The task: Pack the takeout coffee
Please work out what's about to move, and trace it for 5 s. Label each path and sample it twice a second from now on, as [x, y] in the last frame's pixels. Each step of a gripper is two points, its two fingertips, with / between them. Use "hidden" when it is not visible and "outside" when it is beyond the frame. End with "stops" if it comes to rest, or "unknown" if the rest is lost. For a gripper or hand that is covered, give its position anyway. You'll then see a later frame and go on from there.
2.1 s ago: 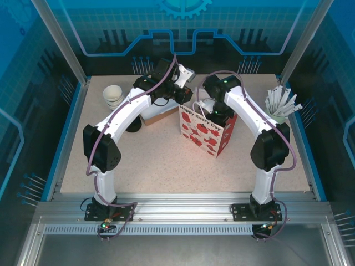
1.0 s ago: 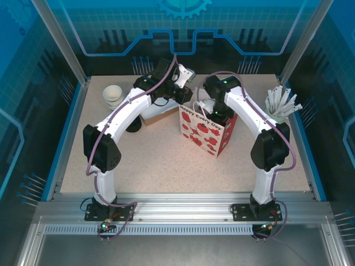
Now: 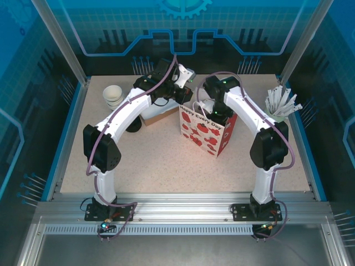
robot's right gripper: [212, 131]/[220, 123] [212, 131]/[220, 123] [212, 131]/[220, 124] [213, 133]/[221, 125] [213, 133]/[221, 125] [212, 131]/[221, 123] [211, 132]/[222, 122] [209, 130]/[220, 120] [207, 122]/[219, 112] [207, 116]/[220, 105] [209, 109]/[223, 98]

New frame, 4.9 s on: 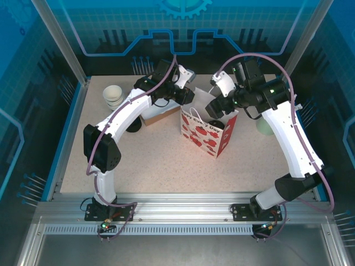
paper-wrapped straw: hidden hidden [274, 108] [274, 108] hidden [274, 108] [274, 108] [274, 107] [273, 103] [257, 90] [232, 90]
robot's left gripper: [191, 96]/[193, 98] [187, 93]/[197, 98] [170, 79]/[186, 85] [133, 102]/[147, 100] [149, 108]/[161, 108] [153, 113]/[165, 113] [152, 114]/[164, 114] stops
robot's right gripper: [209, 109]/[223, 97] [209, 111]/[222, 100] [192, 118]/[204, 102] [200, 98]/[216, 86] [264, 93]/[284, 94] [281, 101]/[293, 104] [280, 104]/[287, 107] [280, 105]/[281, 105] [289, 95]/[289, 95] [290, 77]/[290, 77] [248, 84]/[248, 84]

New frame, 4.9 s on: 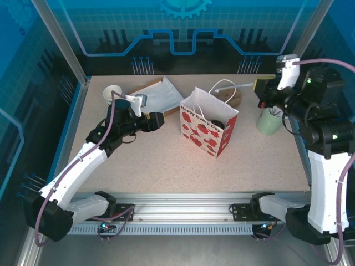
paper-wrapped straw: [237, 86] [213, 106] [205, 123] stops
robot's left gripper: [151, 116]/[164, 116] [151, 116]/[163, 116] [153, 115]/[166, 114] [153, 104]/[165, 102] [163, 100]/[176, 100] [168, 104]/[179, 104] [169, 104]/[178, 104] [169, 102]/[176, 102] stops
robot's right gripper: [256, 80]/[256, 80] [216, 96]/[217, 96] [205, 98]/[215, 95] [218, 96]/[232, 90] [215, 100]/[228, 95] [215, 102]/[228, 97] [214, 104]/[227, 99] [213, 106]/[226, 101] [212, 106]/[224, 101] stops

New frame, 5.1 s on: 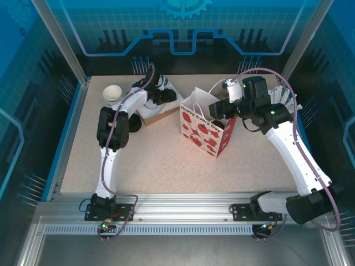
white paper napkin: [157, 98] [157, 98] [157, 98] [157, 98] [157, 98] [157, 98] [158, 98] [167, 94] [185, 87] [204, 80] [214, 79]
robot's left gripper: [167, 101]/[174, 99] [166, 101]/[174, 99] [166, 101]/[174, 98] [167, 101]/[174, 98] [166, 101]/[174, 98] [167, 100]/[173, 97] [170, 98]/[171, 98] [163, 78]/[163, 78] [171, 65]/[172, 65] [193, 65]/[193, 65] [202, 62]/[202, 62]
robot's right gripper: [211, 107]/[223, 103] [210, 108]/[222, 103] [209, 108]/[221, 104] [208, 108]/[221, 104] [208, 109]/[220, 104] [207, 109]/[219, 104] [207, 109]/[219, 104] [210, 104]/[224, 99] [223, 96]/[240, 90] [237, 99]/[254, 94] [237, 101]/[255, 96]

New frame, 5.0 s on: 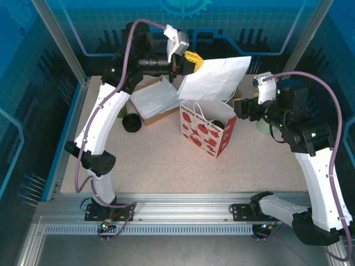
white paper napkin: [214, 79] [212, 84] [214, 92] [215, 101] [213, 106] [212, 107] [211, 107] [209, 109] [207, 110] [206, 111] [205, 112]
robot's left gripper: [202, 62]/[202, 62] [198, 65]/[198, 65] [203, 69]/[203, 70] [209, 82]/[209, 82] [200, 78]/[202, 85] [187, 72]/[193, 81] [169, 85]/[178, 89] [165, 95]/[175, 97] [164, 102]/[173, 103] [162, 105]/[172, 105] [161, 105]/[171, 106]
robot's right gripper: [237, 101]/[255, 96] [236, 101]/[253, 96] [234, 102]/[251, 96] [233, 102]/[250, 97] [226, 101]/[242, 96] [213, 98]/[228, 92] [225, 93]/[241, 88] [223, 101]/[224, 100] [221, 109]/[223, 108] [213, 103]/[224, 98] [207, 107]/[209, 106]

